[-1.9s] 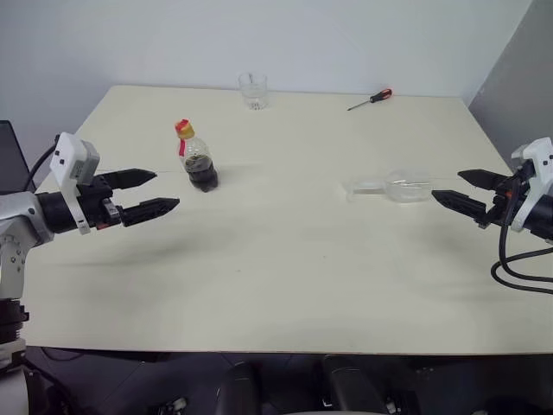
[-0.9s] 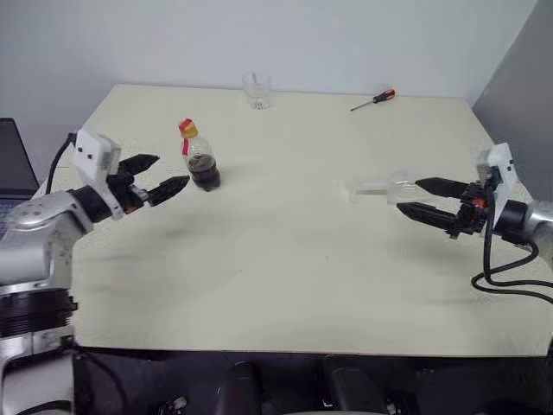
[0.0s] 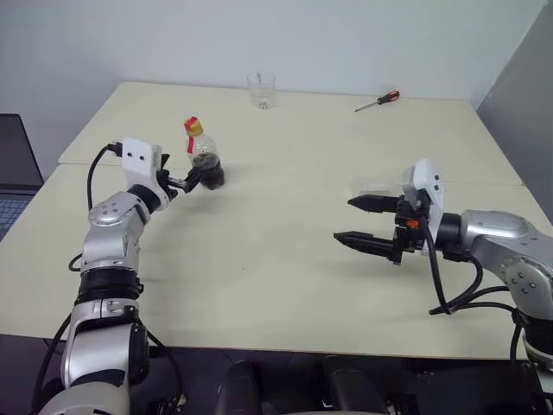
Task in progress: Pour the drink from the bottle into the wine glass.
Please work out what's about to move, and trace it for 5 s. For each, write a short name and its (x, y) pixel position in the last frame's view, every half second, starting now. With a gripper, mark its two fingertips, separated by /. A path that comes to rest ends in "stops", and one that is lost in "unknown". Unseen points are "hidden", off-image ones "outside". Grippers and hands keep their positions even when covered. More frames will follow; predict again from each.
plastic bottle with dark drink: (207, 157) (207, 157) (207, 157) (210, 155) (202, 151) (216, 151) (244, 176) (270, 200) (277, 206) (283, 212) (286, 207)
yellow bottle cap with red tape: (196, 125) (196, 125) (196, 125) (198, 124) (190, 119) (208, 119) (238, 146) (266, 171) (275, 178) (282, 184) (287, 180)
left gripper: (169, 155)/(200, 168) (181, 149)/(212, 163) (192, 154)/(224, 169) (197, 152)/(227, 163) (191, 151)/(216, 157) (204, 158)/(230, 165) (233, 175)/(260, 187) (261, 194)/(285, 212) (267, 200)/(291, 225) (275, 202)/(298, 232) (285, 195)/(307, 221)
right gripper: (334, 235)/(347, 201) (327, 222)/(347, 192) (328, 227)/(349, 197) (334, 229)/(354, 199) (337, 228)/(359, 200) (344, 224)/(366, 196) (349, 227)/(371, 197) (350, 230)/(372, 201) stops

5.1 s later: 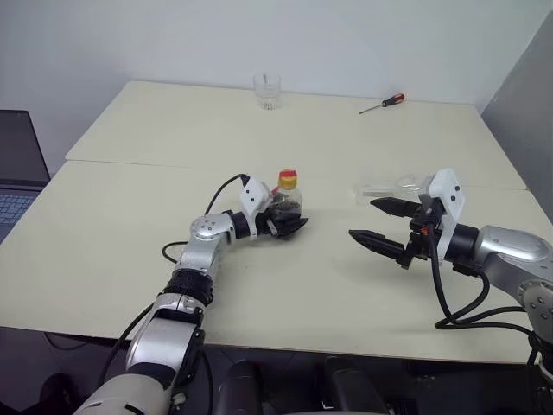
plastic bottle with dark drink: (287, 206) (289, 199) (292, 189) (313, 189) (320, 192) (324, 194) (328, 195) (328, 195) (328, 194) (329, 193) (334, 195)
yellow bottle cap with red tape: (288, 179) (289, 172) (291, 160) (316, 159) (324, 160) (330, 161) (336, 162) (336, 162) (336, 162) (336, 161) (341, 163)
left gripper: (287, 194)/(308, 219) (292, 191)/(309, 206) (296, 182)/(312, 196) (320, 185)/(331, 200) (329, 189)/(339, 206) (336, 192)/(344, 208) (342, 194)/(349, 211) (342, 194)/(349, 211) (343, 192)/(350, 209) (343, 191)/(350, 207) (347, 193)/(353, 210)
right gripper: (348, 231)/(370, 202) (345, 224)/(370, 196) (335, 196)/(368, 170) (338, 186)/(374, 159) (335, 185)/(371, 161) (326, 174)/(361, 157) (316, 163)/(352, 152) (315, 162)/(348, 152) (320, 160)/(346, 152) (324, 159)/(343, 152) (329, 167)/(342, 152)

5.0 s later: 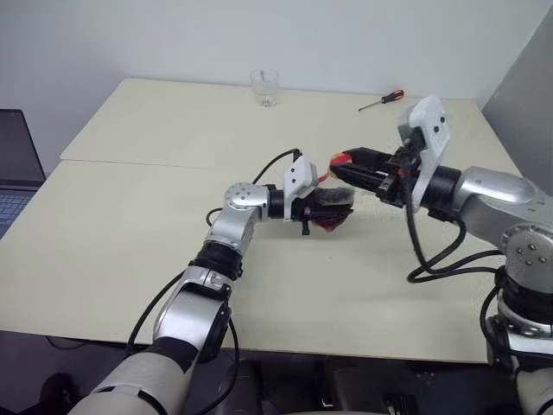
plastic bottle with dark drink: (334, 195) (330, 206) (333, 204) (339, 203) (340, 198) (338, 199) (338, 199) (340, 197) (339, 198) stops
yellow bottle cap with red tape: (341, 163) (334, 176) (336, 173) (343, 171) (343, 167) (343, 169) (342, 169) (344, 167) (344, 168) stops
right gripper: (329, 167)/(342, 152) (327, 182)/(328, 163) (329, 179)/(330, 160) (348, 178)/(358, 141) (348, 154)/(385, 133) (328, 155)/(378, 147) (324, 170)/(372, 162) (331, 173)/(361, 165) (337, 174)/(366, 165) (339, 174)/(378, 164) (335, 165)/(383, 155)

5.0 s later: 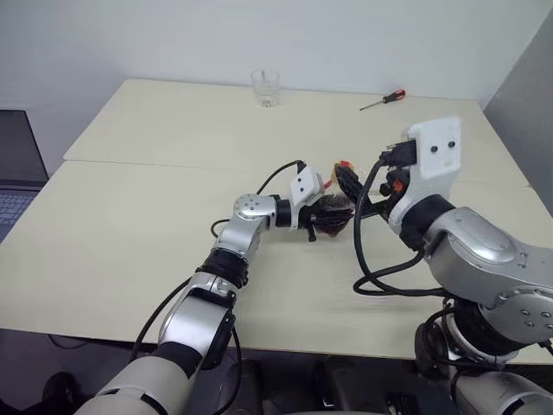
yellow bottle cap with red tape: (343, 172) (343, 172) (343, 172) (343, 172) (340, 170) (329, 169) (344, 176) (345, 174) (345, 170) (349, 169) (351, 170)
right gripper: (335, 165)/(383, 155) (330, 166)/(377, 159) (325, 168)/(371, 163) (327, 169)/(359, 165) (330, 170)/(349, 161) (323, 174)/(329, 156) (316, 201)/(314, 163) (373, 163)/(389, 126) (354, 151)/(393, 129) (333, 155)/(377, 145) (329, 158)/(374, 151)

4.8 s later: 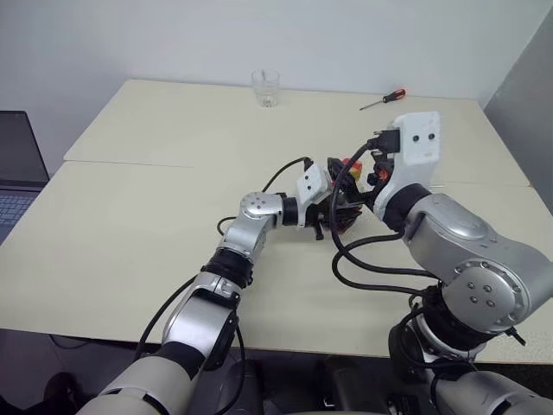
plastic bottle with dark drink: (345, 199) (345, 199) (347, 200) (348, 201) (346, 201) (347, 200) (345, 199) (343, 197) (342, 196) (333, 193) (329, 193)
yellow bottle cap with red tape: (351, 169) (352, 171) (355, 172) (356, 172) (354, 173) (356, 172) (354, 169) (357, 166) (362, 162) (442, 202) (477, 244)
left gripper: (353, 196)/(362, 213) (354, 197)/(363, 213) (355, 198)/(364, 214) (355, 199)/(364, 215) (353, 199)/(362, 215) (354, 198)/(363, 214) (353, 197)/(362, 213) (352, 196)/(360, 212) (350, 195)/(358, 211) (340, 190)/(349, 207) (336, 189)/(346, 206)
right gripper: (328, 158)/(373, 151) (330, 157)/(375, 151) (333, 157)/(378, 152) (334, 158)/(377, 151) (324, 155)/(366, 147) (324, 147)/(367, 140) (330, 151)/(371, 143) (336, 156)/(370, 149) (344, 157)/(369, 152) (426, 200)/(448, 193) (457, 232)/(492, 226)

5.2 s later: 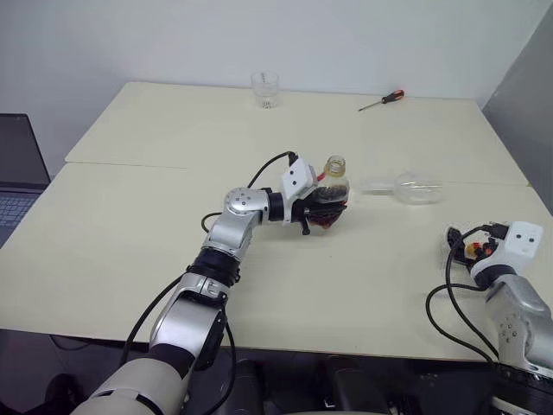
plastic bottle with dark drink: (330, 194) (297, 176) (210, 160) (193, 172) (193, 172) (193, 172) (196, 172) (188, 175) (188, 175) (188, 175) (184, 176)
clear wine glass: (404, 188) (404, 188) (404, 188) (404, 188) (404, 188) (404, 188) (404, 188) (404, 188) (404, 188) (401, 188) (385, 153)
left gripper: (338, 190)/(347, 207) (299, 170)/(315, 183) (200, 160)/(225, 164) (186, 169)/(216, 175) (178, 171)/(212, 181) (177, 192)/(213, 202) (210, 220)/(238, 239) (275, 201)/(296, 233) (279, 201)/(300, 233) (269, 197)/(290, 227) (258, 205)/(282, 233)
right gripper: (449, 229)/(495, 226) (372, 195)/(406, 176) (290, 232)/(314, 199) (286, 215)/(310, 184) (290, 216)/(313, 186) (296, 214)/(317, 184) (327, 207)/(353, 196) (364, 180)/(405, 187) (372, 177)/(406, 190) (376, 168)/(400, 187) (365, 159)/(386, 165)

